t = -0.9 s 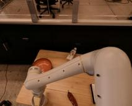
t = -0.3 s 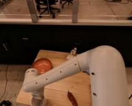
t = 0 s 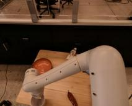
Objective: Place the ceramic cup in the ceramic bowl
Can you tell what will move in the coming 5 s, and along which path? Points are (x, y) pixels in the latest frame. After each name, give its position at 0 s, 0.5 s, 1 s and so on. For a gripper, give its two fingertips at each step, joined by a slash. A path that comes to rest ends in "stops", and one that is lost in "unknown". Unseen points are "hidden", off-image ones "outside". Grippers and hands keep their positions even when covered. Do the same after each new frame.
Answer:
white ceramic cup: (38, 101) (38, 100) (38, 96) (38, 89) (38, 81) (38, 74) (38, 71) (37, 67) (38, 65) (39, 65) (40, 64)
robot's right gripper: (41, 99)/(41, 100) (41, 98)/(41, 99) (41, 94)/(41, 95) (41, 88)/(41, 89) (42, 81)/(41, 82) (42, 73)/(41, 74) (42, 67)/(41, 68) (41, 66)/(40, 67) (41, 66)/(41, 66) (43, 66)/(43, 66) (47, 64)/(41, 68)

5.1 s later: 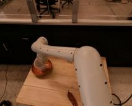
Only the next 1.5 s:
robot's right gripper: (47, 63)/(41, 69) (49, 62)/(38, 70) (47, 64)/(38, 70) (49, 61)/(39, 68)

